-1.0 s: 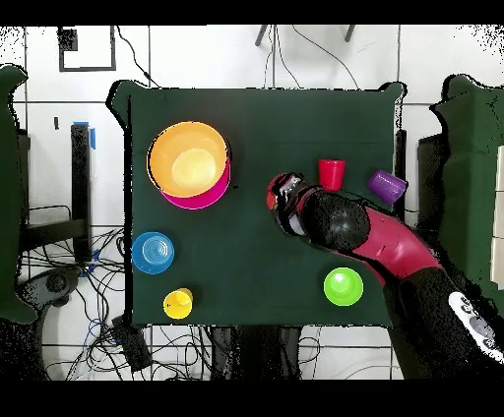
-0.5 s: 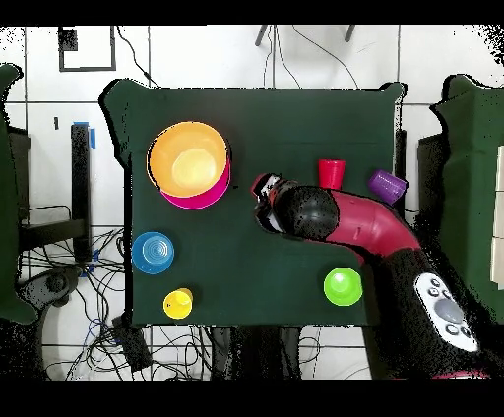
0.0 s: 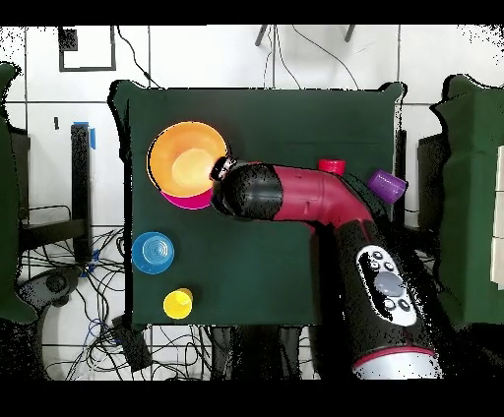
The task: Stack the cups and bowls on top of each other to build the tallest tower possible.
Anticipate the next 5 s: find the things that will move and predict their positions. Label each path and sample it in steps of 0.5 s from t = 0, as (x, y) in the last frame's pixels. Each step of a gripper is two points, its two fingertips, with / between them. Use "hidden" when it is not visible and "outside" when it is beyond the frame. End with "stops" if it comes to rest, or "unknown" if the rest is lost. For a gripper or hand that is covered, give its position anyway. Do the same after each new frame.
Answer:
gripper: (236, 171)/(236, 171) (206, 154)/(206, 154) (192, 142)/(192, 142) (170, 127)/(170, 127) (173, 125)/(173, 125) (183, 122)/(183, 122) (195, 124)/(195, 124) (188, 121)/(203, 132) (183, 124)/(198, 135) (191, 115)/(206, 127) (264, 98)/(277, 114)

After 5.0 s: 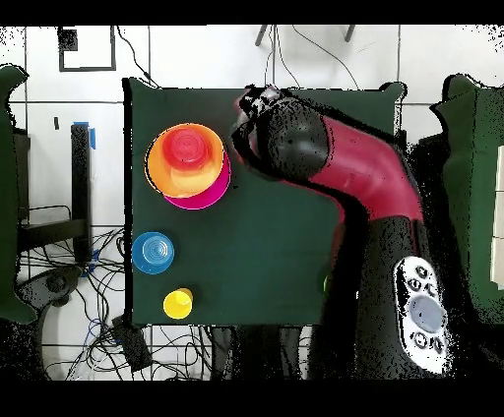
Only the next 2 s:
gripper: (267, 98)/(280, 114) (318, 102)/(329, 119) (312, 117)/(324, 132) (296, 148)/(309, 162) (293, 170)/(304, 183)

